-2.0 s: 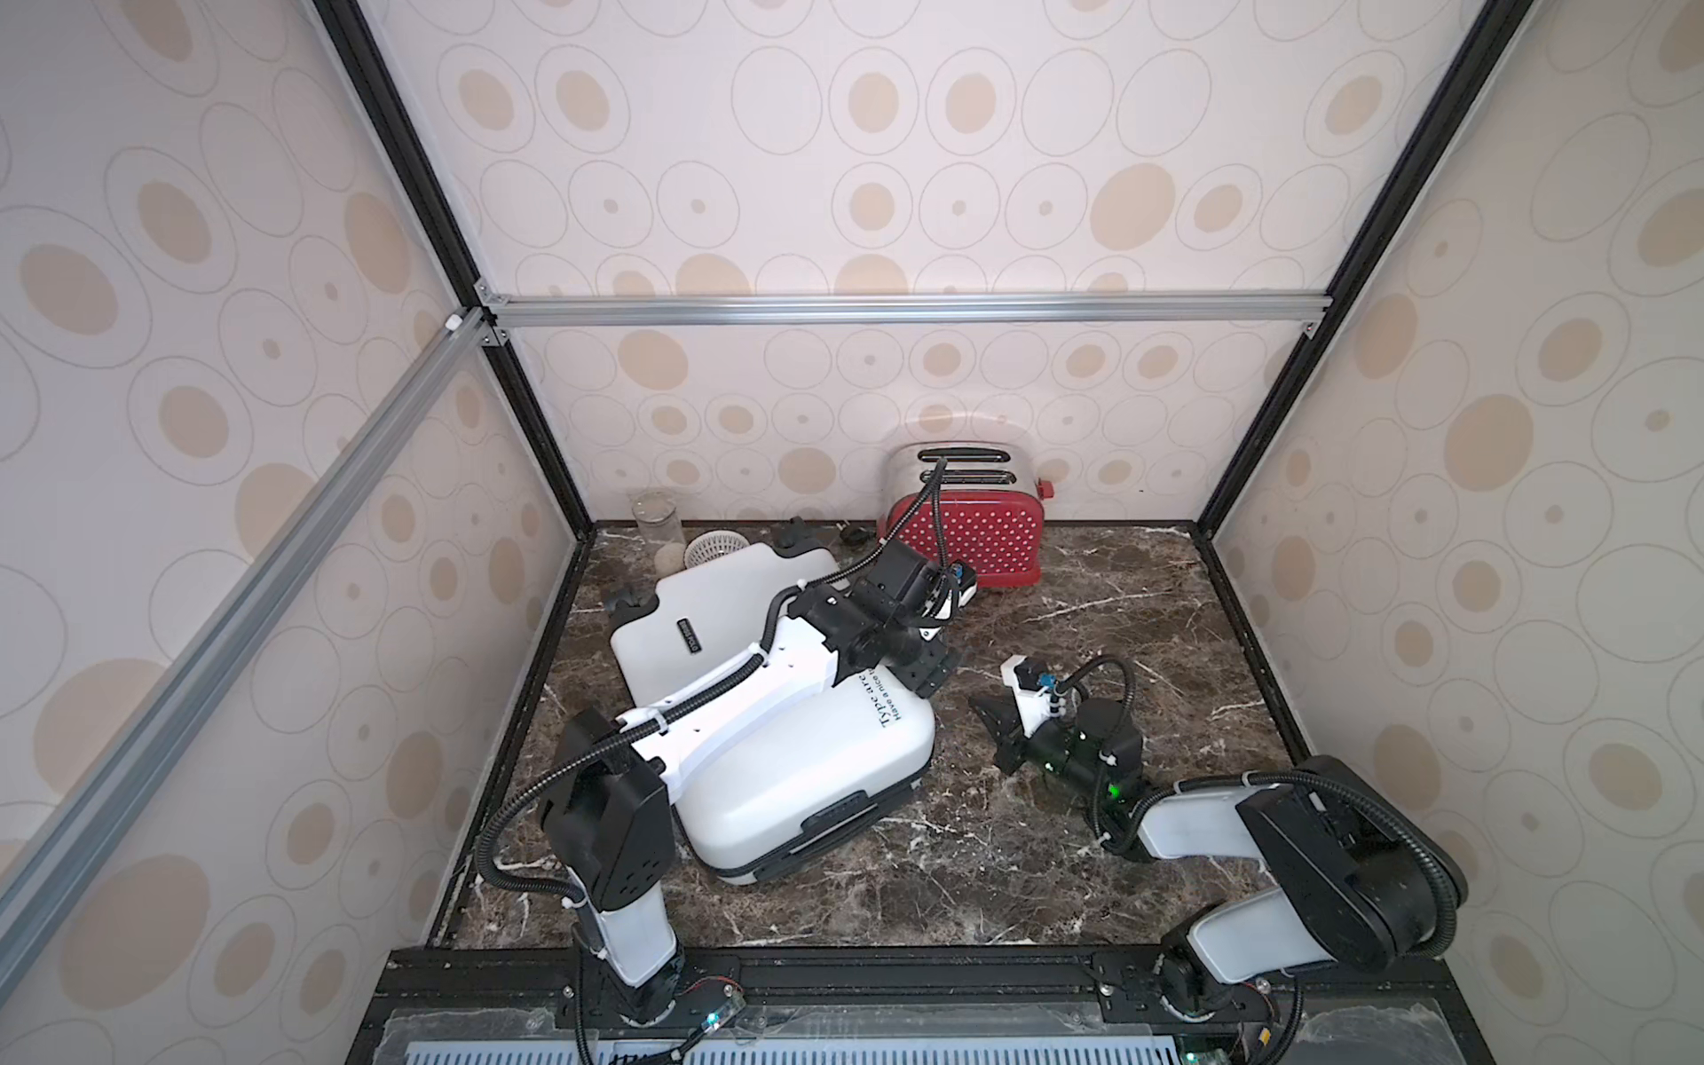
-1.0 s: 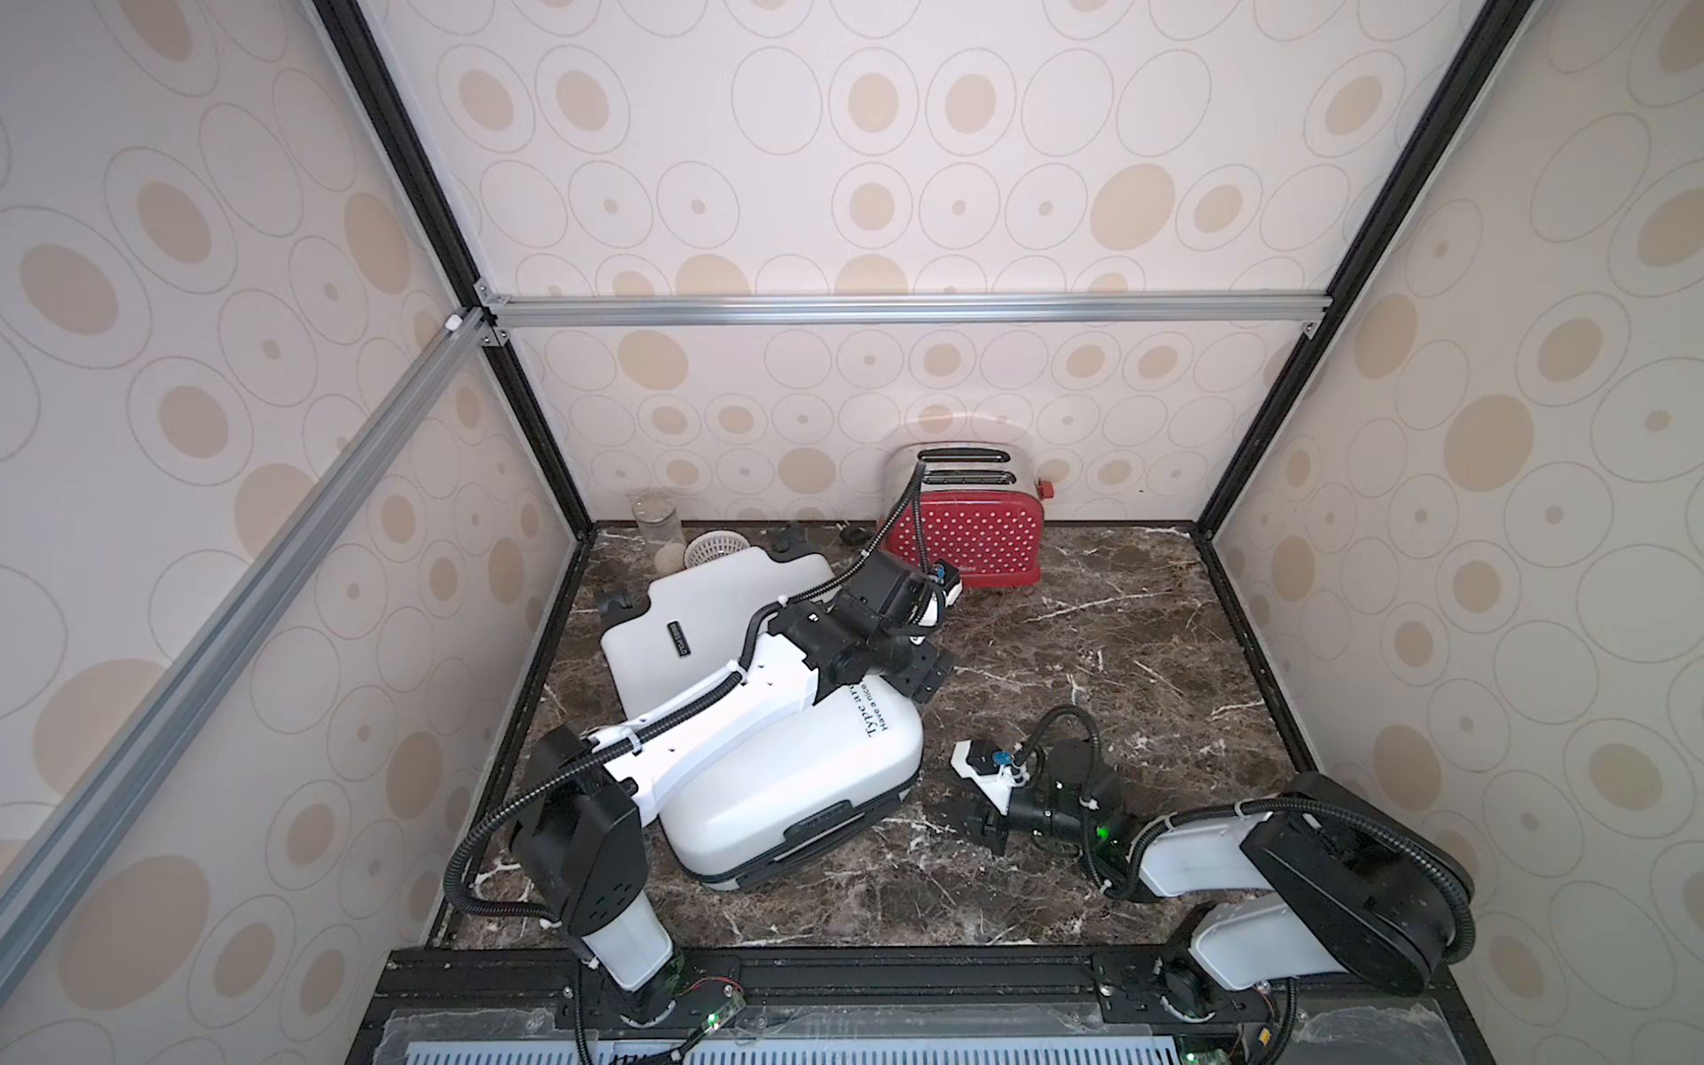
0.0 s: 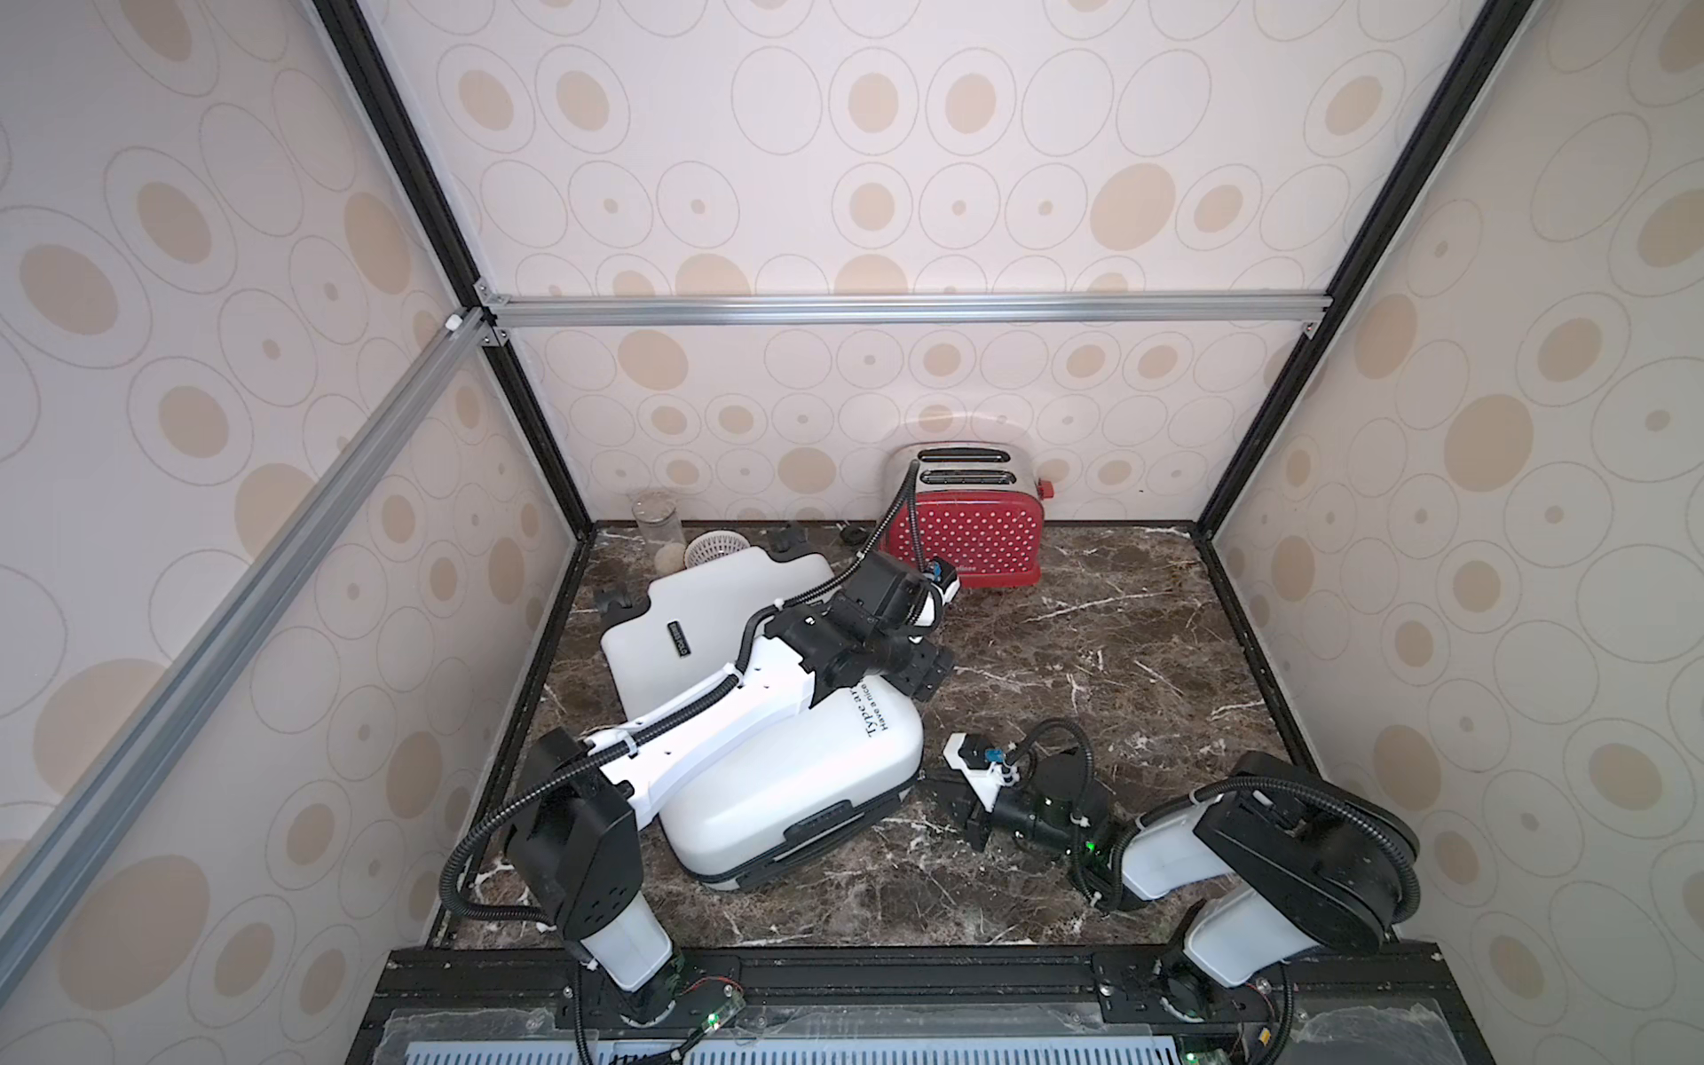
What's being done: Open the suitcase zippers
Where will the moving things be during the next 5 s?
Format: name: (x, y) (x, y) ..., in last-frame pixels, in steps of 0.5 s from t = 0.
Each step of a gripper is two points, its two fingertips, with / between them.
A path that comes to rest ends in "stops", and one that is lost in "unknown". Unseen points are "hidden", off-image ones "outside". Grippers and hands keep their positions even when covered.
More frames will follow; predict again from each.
white hard-shell suitcase: (762, 719) (762, 719) (754, 711) (758, 708) (761, 708) (754, 718) (744, 721) (730, 750) stops
robot's left gripper: (904, 636)/(951, 666) (904, 641)/(950, 671) (900, 643)/(946, 674) (866, 679)/(916, 724) (843, 688)/(892, 737) (890, 606)/(954, 633) (848, 648)/(907, 676) (837, 660)/(896, 686) (832, 662)/(896, 683) (768, 679)/(839, 678) (757, 683)/(826, 676)
robot's right gripper: (917, 785)/(920, 777) (924, 775)/(924, 775) (921, 743)/(921, 743) (925, 734)/(925, 734) (936, 732)/(936, 732) (927, 758)/(927, 758) (925, 762)/(925, 762) (921, 755)/(921, 755) (919, 767)/(928, 745) (905, 777)/(912, 751) (903, 768)/(906, 756)

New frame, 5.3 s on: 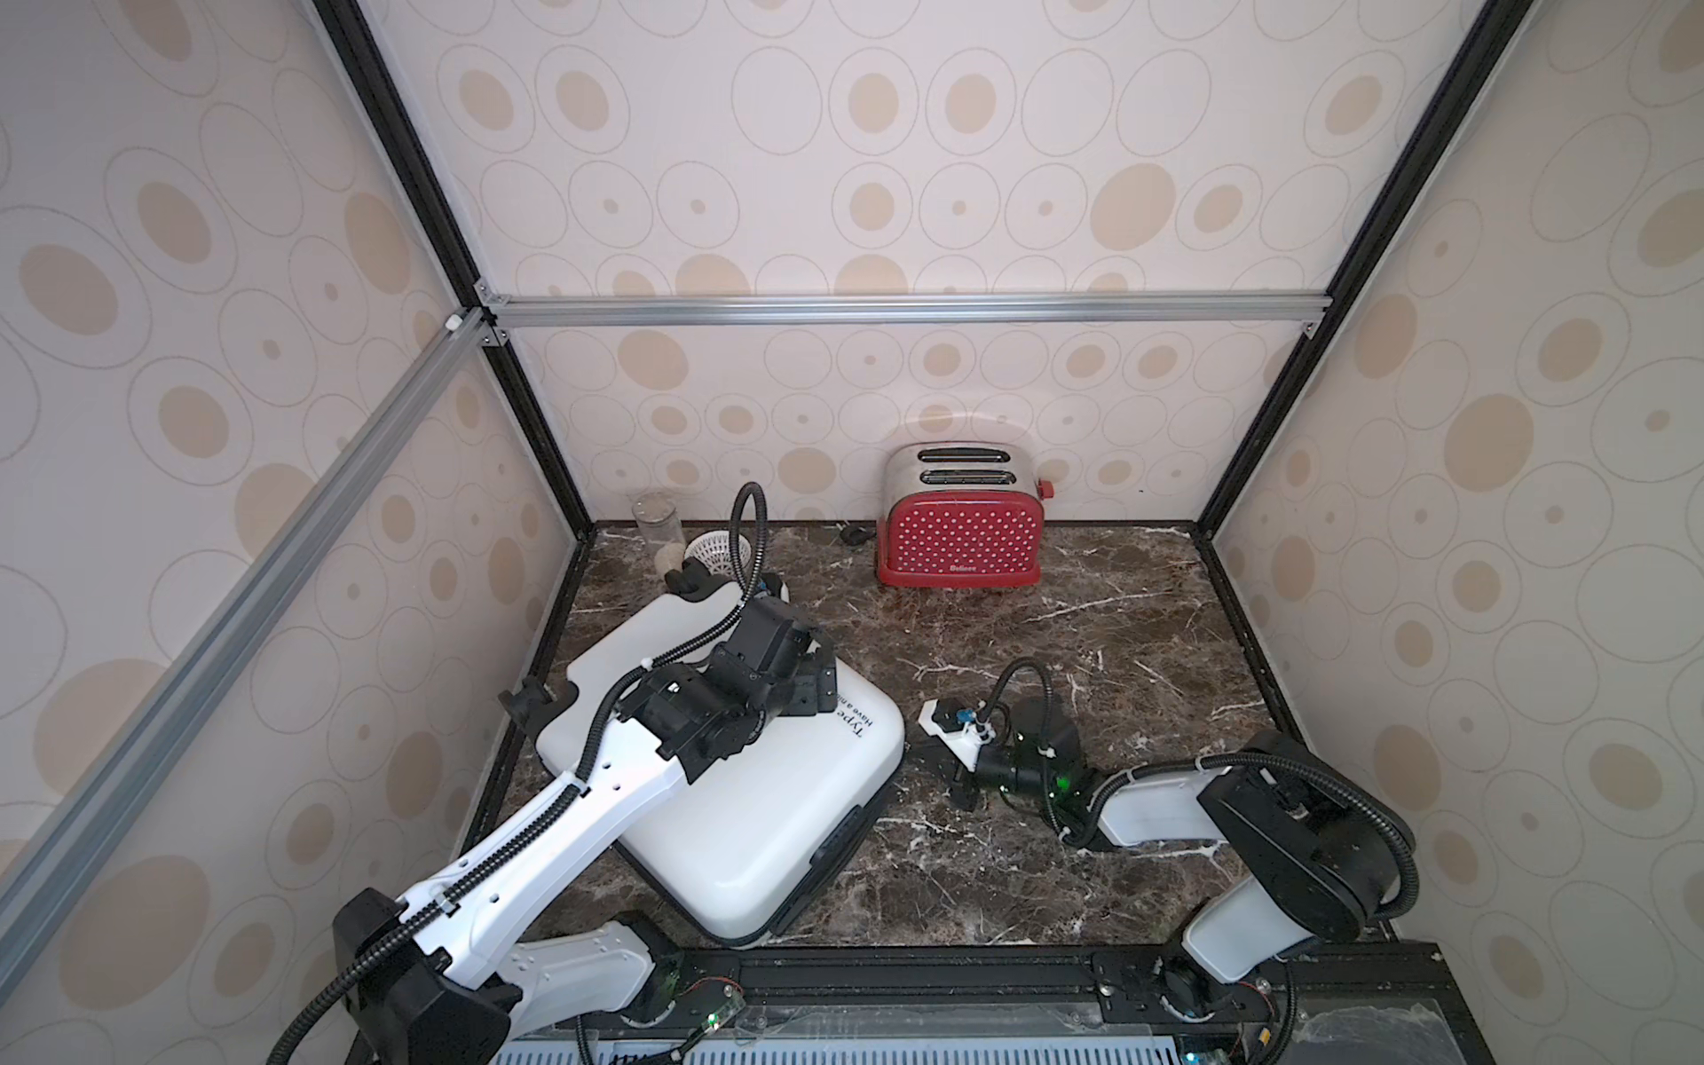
white hard-shell suitcase: (724, 759) (739, 737) (830, 726) (850, 724) (864, 699) (879, 680) (892, 666) (893, 659) stops
robot's left gripper: (763, 679)/(830, 673) (795, 662)/(855, 660) (730, 643)/(800, 636) (701, 671)/(765, 654) (740, 645)/(794, 632) (768, 593)/(822, 591) (745, 674)/(784, 682) (785, 717)/(825, 734) (792, 694)/(829, 709) (806, 747)/(838, 768) (823, 741)/(849, 760)
robot's right gripper: (904, 752)/(904, 752) (910, 712)/(910, 712) (995, 661)/(1012, 652) (1007, 663)/(1033, 655) (980, 715)/(1004, 717) (996, 671)/(1029, 668) (948, 650)/(974, 640) (932, 650)/(959, 641) (933, 637)/(958, 629) stops

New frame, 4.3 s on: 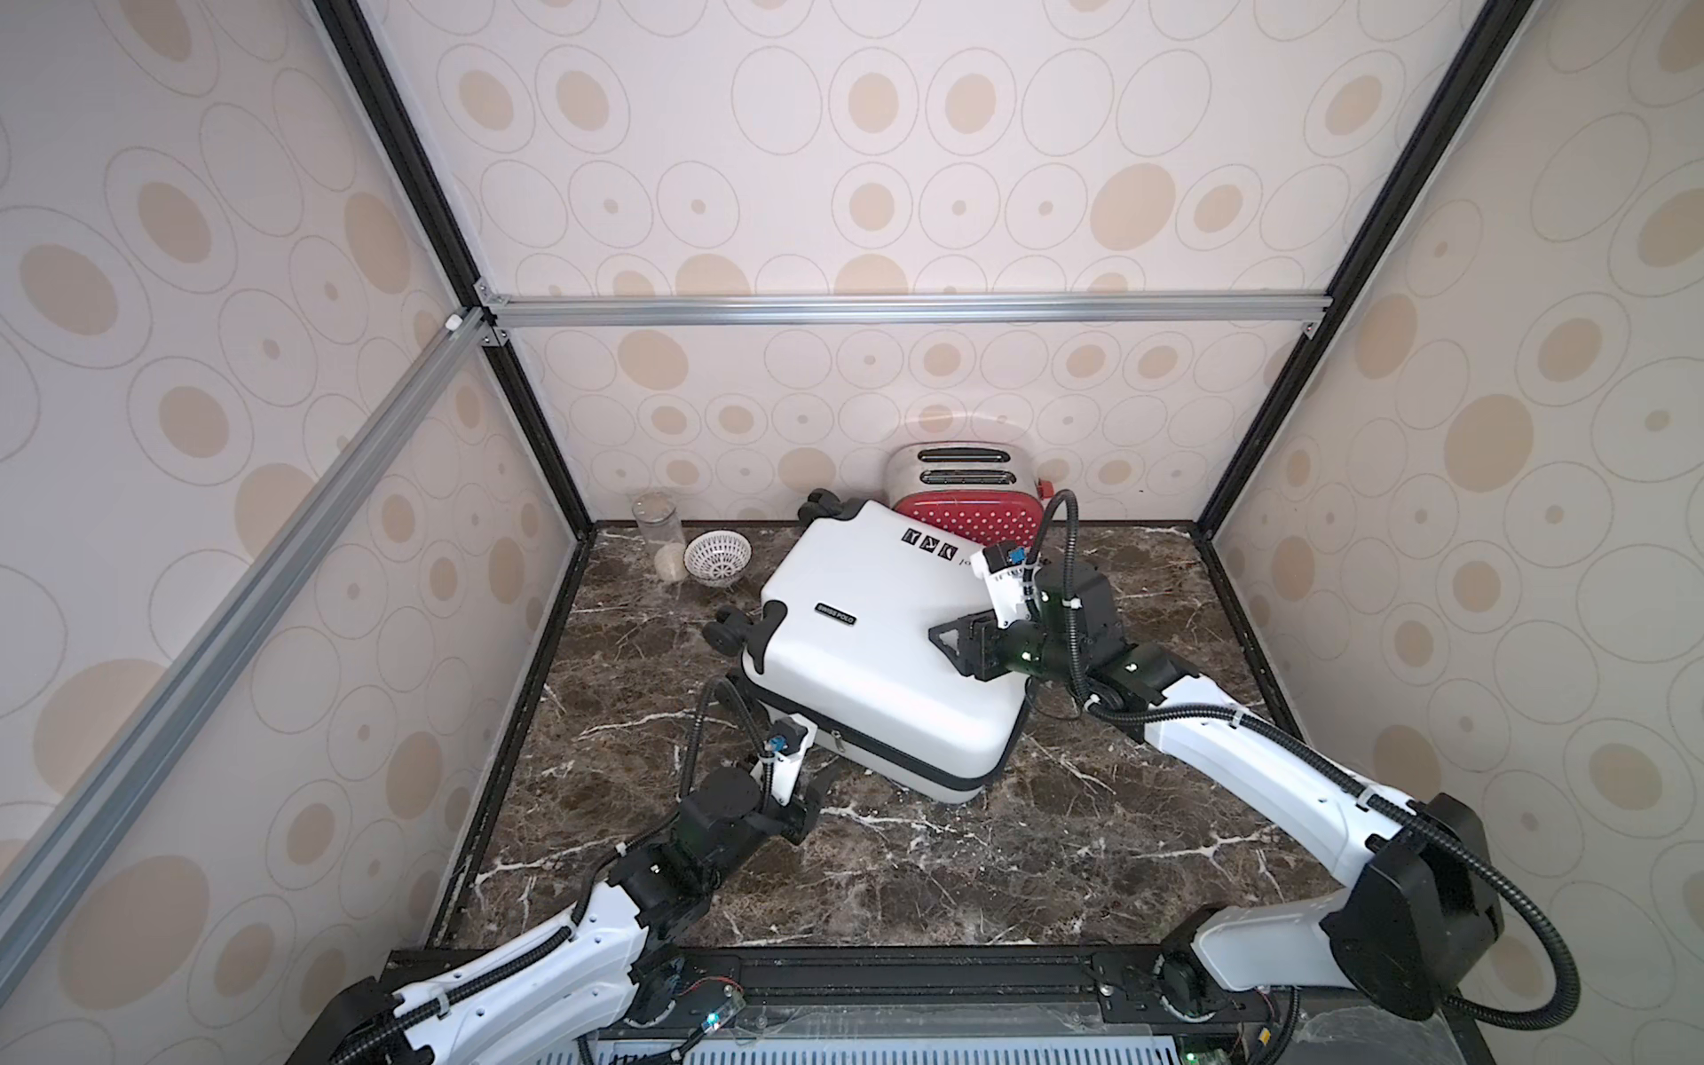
robot's left gripper: (808, 747)/(840, 767) (818, 745)/(844, 764) (834, 738)/(855, 754) (842, 740)/(845, 741) (827, 740)/(828, 740) (785, 720)/(794, 724) (816, 742)/(837, 759) (838, 741)/(844, 747) (838, 746)/(838, 747) (809, 725)/(809, 725) (806, 724)/(831, 743)

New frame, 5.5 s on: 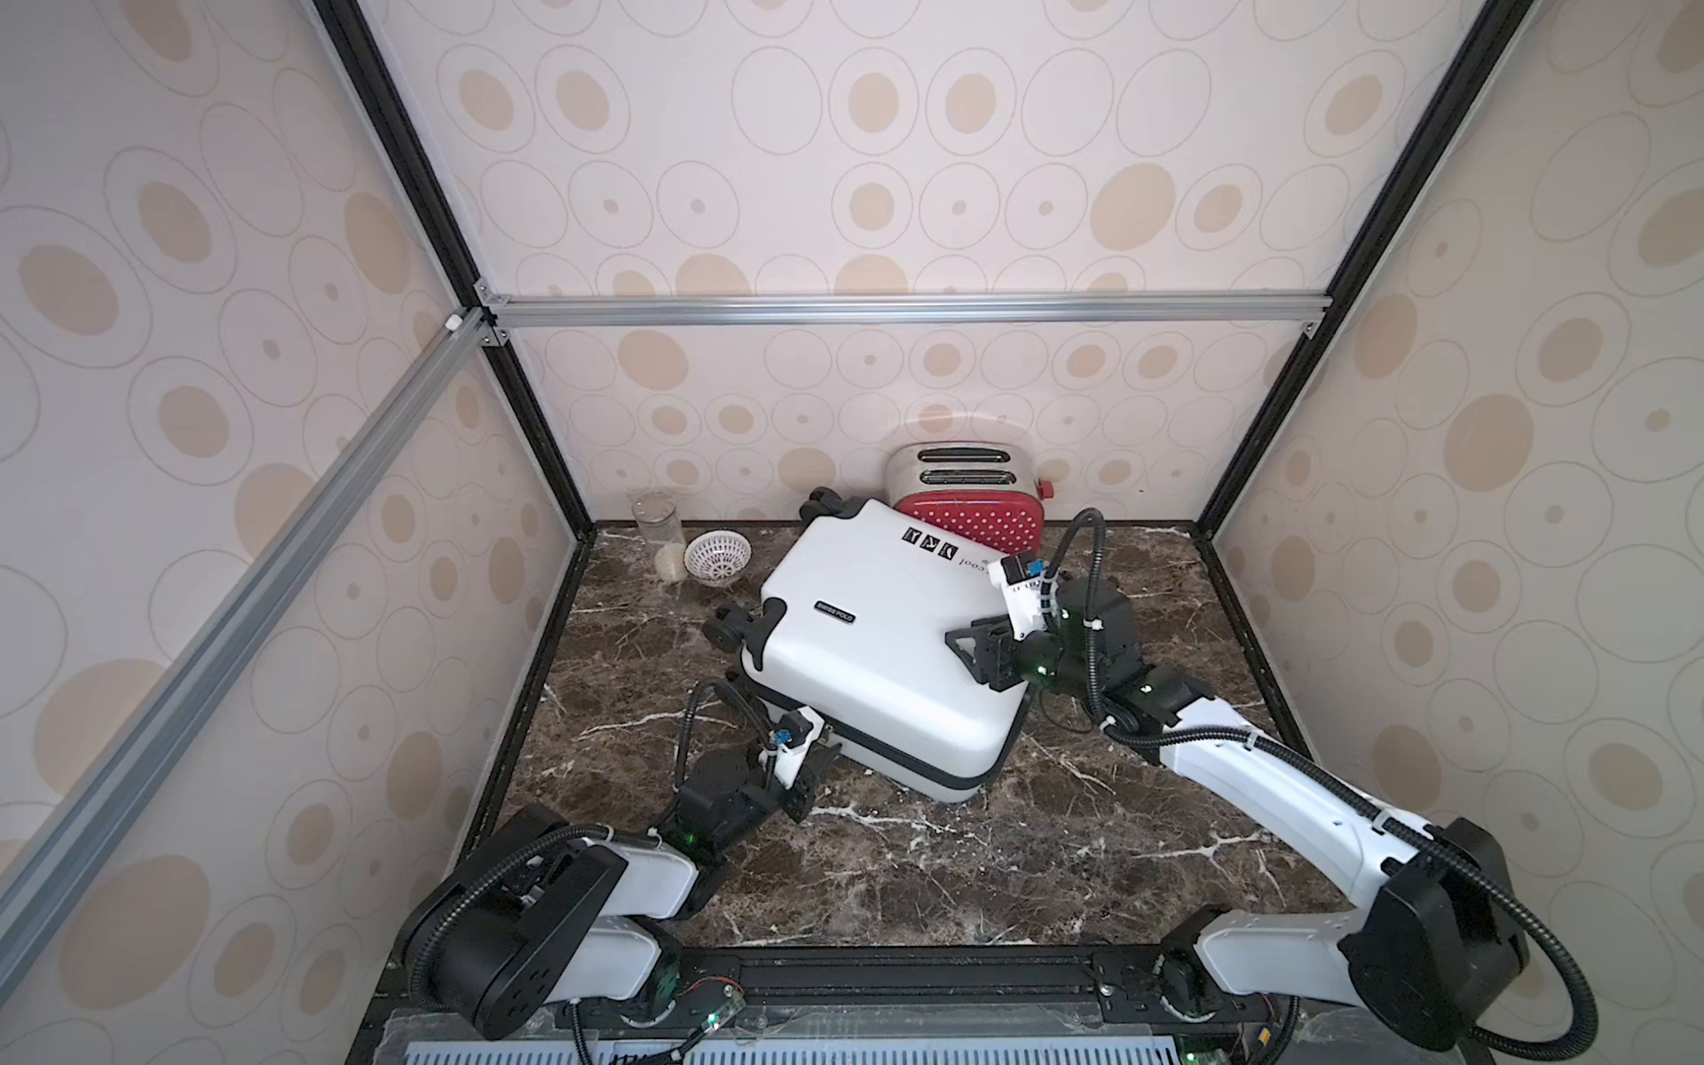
white hard-shell suitcase: (895, 650) (895, 650) (895, 649) (895, 646) (897, 642) (897, 642) (942, 636) (950, 652) (947, 651) stops
robot's left gripper: (829, 735)/(843, 748) (835, 738)/(835, 738) (822, 731)/(822, 732) (795, 708)/(795, 708) (780, 700)/(781, 701) (793, 704)/(794, 704) (881, 723)/(881, 724) (886, 741)/(886, 741) (864, 735)/(864, 736) (783, 714)/(783, 714) (767, 680)/(768, 680)
robot's right gripper: (946, 640)/(969, 631) (947, 642)/(969, 632) (948, 643)/(971, 634) (953, 643)/(977, 634) (983, 677)/(1010, 671) (987, 768)/(1017, 771) (984, 732)/(1016, 730) (937, 660)/(966, 656) (949, 631)/(978, 630) (970, 629)/(998, 628) (978, 632)/(1008, 630)

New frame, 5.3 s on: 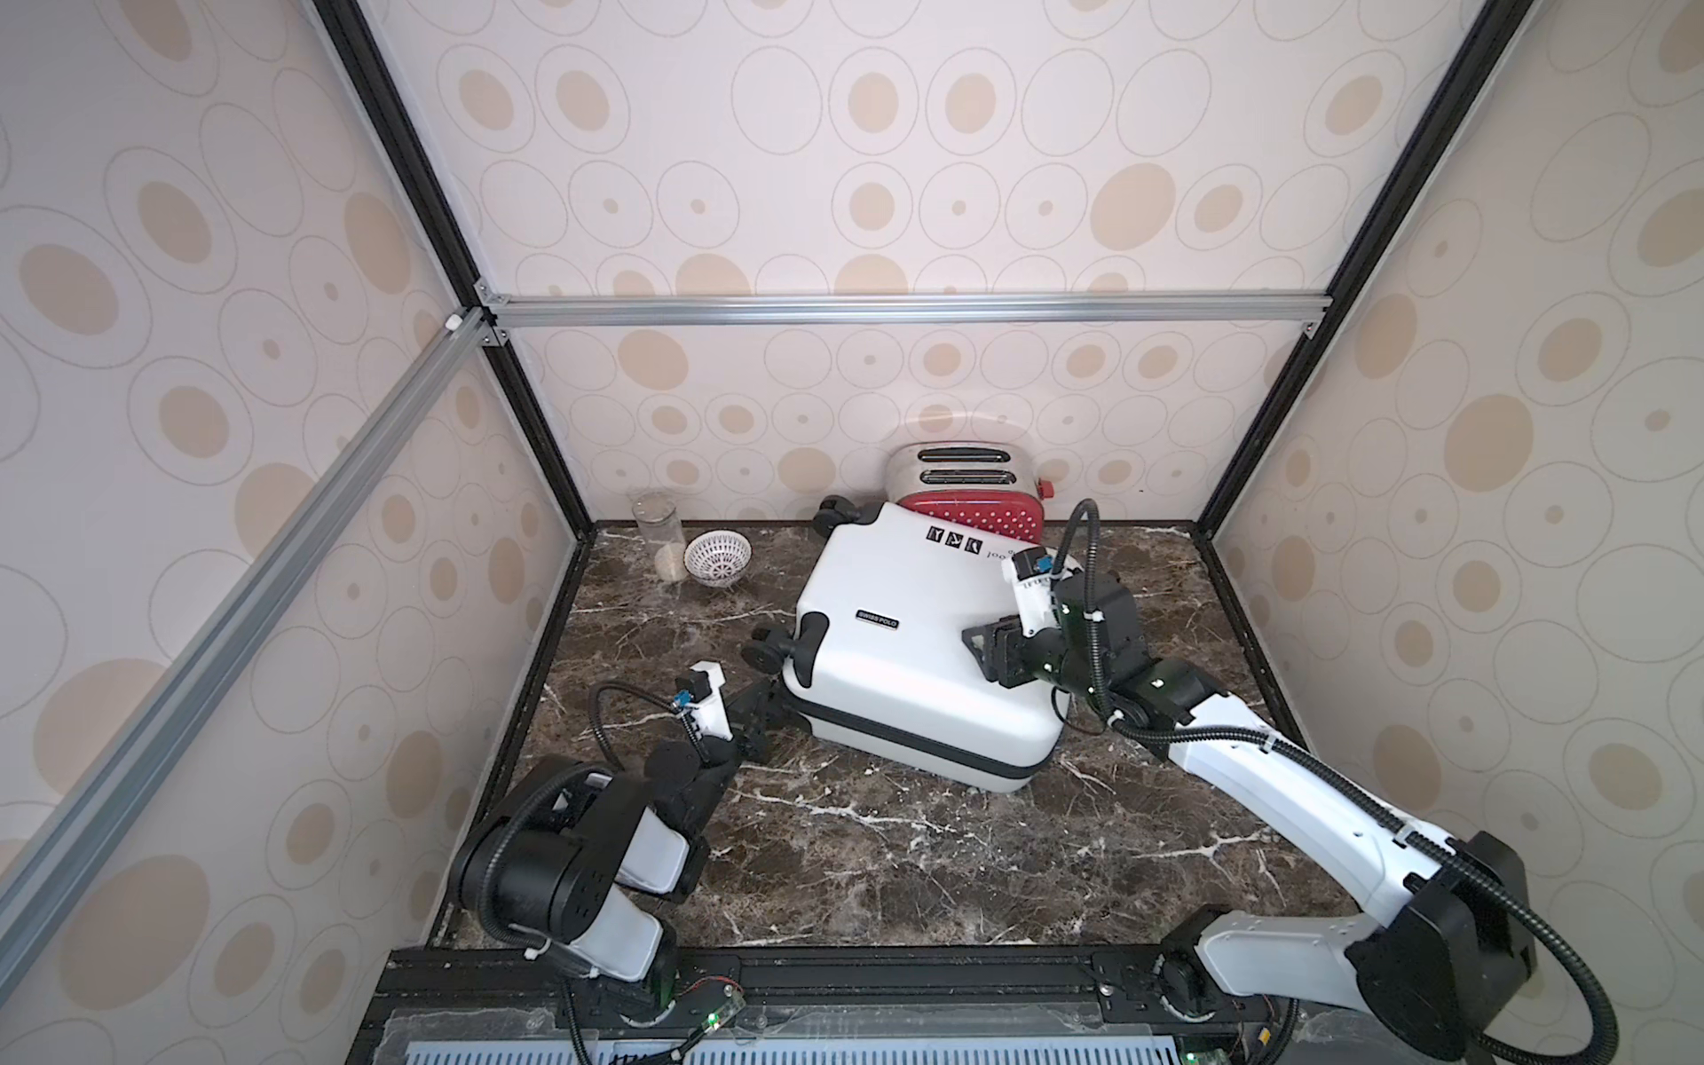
white hard-shell suitcase: (932, 647) (932, 647) (932, 647) (933, 647) (934, 647) (962, 657) (1003, 684) (1029, 693) stops
robot's left gripper: (771, 683)/(771, 683) (774, 691)/(774, 691) (773, 689)/(773, 690) (771, 686)/(771, 687) (769, 687)/(769, 687) (796, 699)/(796, 700) (807, 672)/(807, 672) (830, 699)/(843, 712) (881, 756)/(897, 786) (913, 752)/(928, 780) (933, 770)/(938, 781)
robot's right gripper: (962, 637)/(994, 627) (813, 665)/(833, 617) (741, 667)/(756, 613) (748, 671)/(765, 622) (751, 666)/(757, 644) (796, 713)/(797, 687) (893, 798)/(883, 768) (913, 787)/(905, 757) (938, 780)/(929, 749) stops

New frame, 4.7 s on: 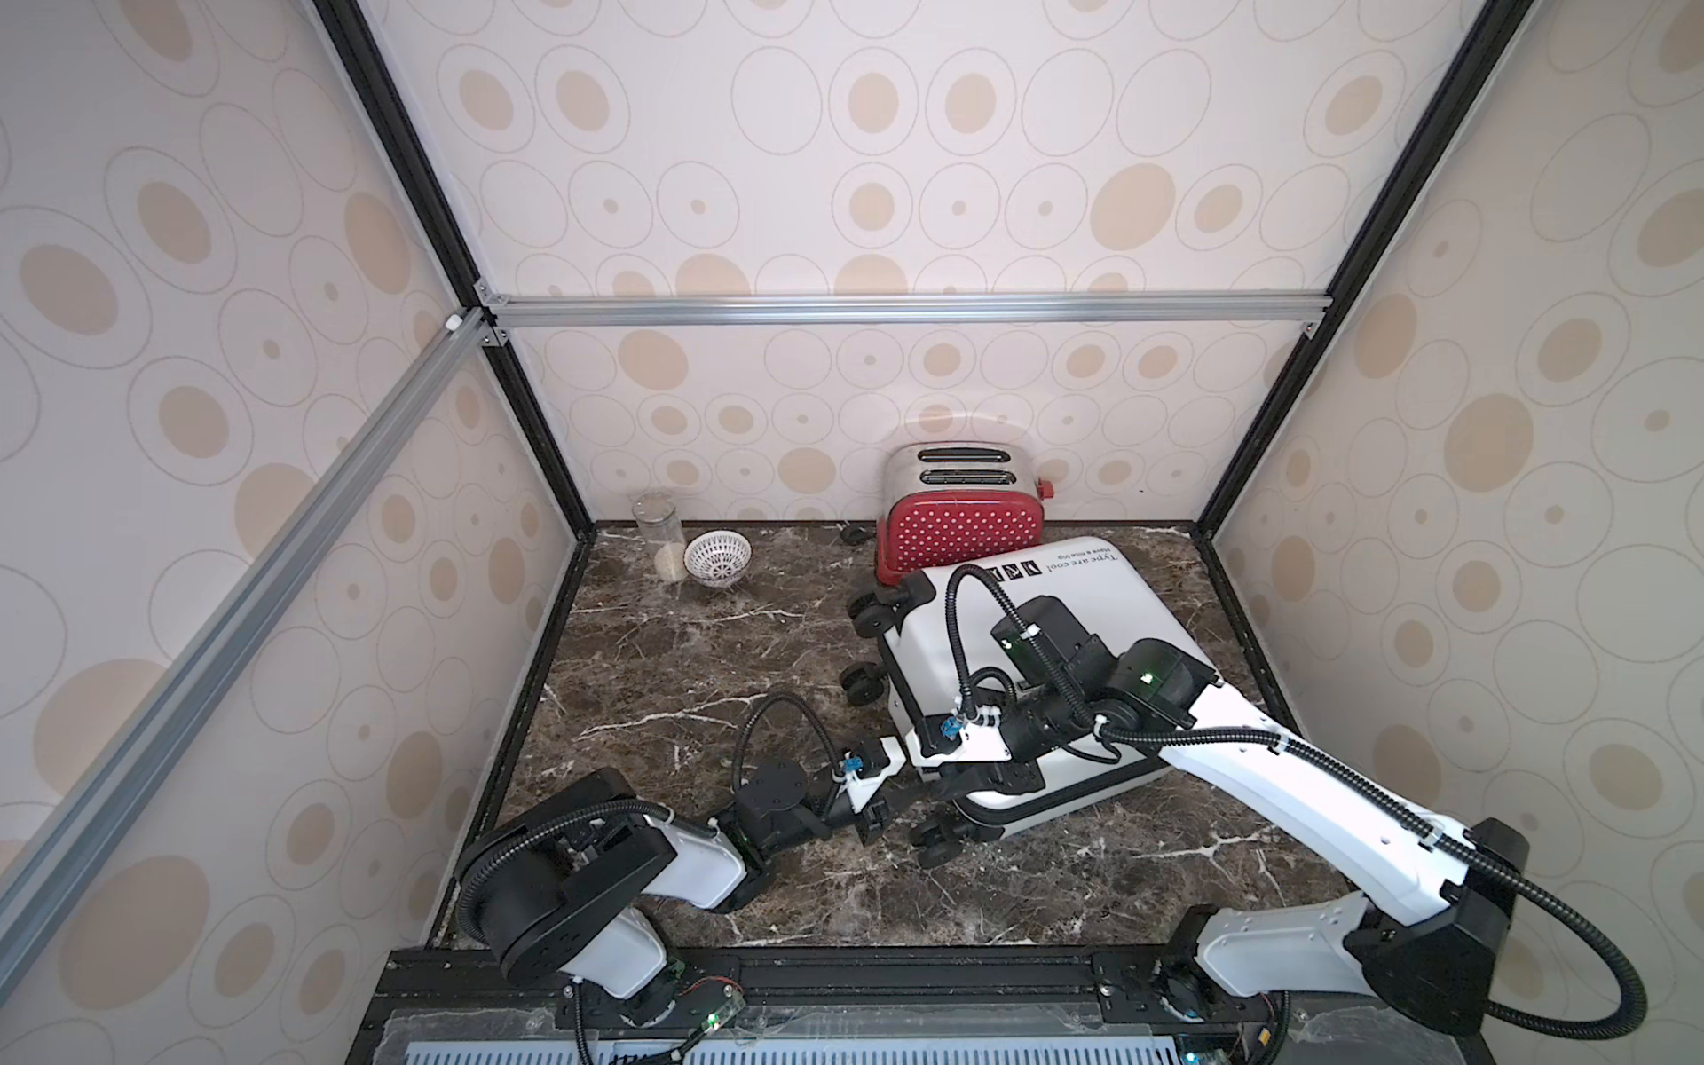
white hard-shell suitcase: (1041, 687) (1041, 687) (1046, 698) (1076, 722) (1074, 720) (1073, 719) (1073, 719) (1073, 719) (1074, 723) (1080, 728) (1086, 730)
robot's left gripper: (925, 761)/(936, 787) (935, 773)/(935, 774) (899, 729)/(899, 729) (861, 681)/(862, 681) (904, 738)/(917, 766) (927, 747)/(938, 772) (937, 760)/(939, 764) (929, 754)/(930, 754) (892, 700)/(892, 701) (895, 672)/(896, 672) (877, 640)/(896, 665)
robot's right gripper: (938, 789)/(929, 758) (937, 789)/(928, 758) (955, 808)/(945, 775) (981, 843)/(970, 809) (970, 838)/(958, 805) (970, 837)/(958, 805) (970, 836)/(958, 803) (968, 832)/(957, 800) (979, 845)/(967, 811) (989, 843)/(975, 808) (983, 829)/(972, 795)

